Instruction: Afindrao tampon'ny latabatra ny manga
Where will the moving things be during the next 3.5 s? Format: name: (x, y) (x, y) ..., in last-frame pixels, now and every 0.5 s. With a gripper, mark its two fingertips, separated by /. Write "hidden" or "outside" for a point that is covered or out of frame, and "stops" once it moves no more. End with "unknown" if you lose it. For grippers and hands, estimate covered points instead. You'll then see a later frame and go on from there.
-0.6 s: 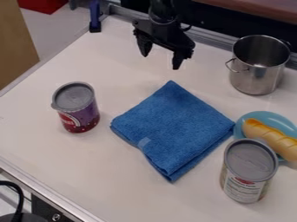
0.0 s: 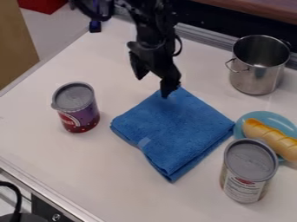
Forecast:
blue folded towel: (172, 129) (172, 129) (172, 129) (167, 133) (157, 140) (147, 155) (135, 171) (129, 177)
black robot gripper: (139, 79)/(165, 98) (150, 97)/(167, 109) (162, 116)/(170, 119) (157, 128)/(161, 129) (147, 134)/(152, 136) (137, 149)/(142, 151) (125, 164)/(130, 166) (120, 165)/(126, 167)

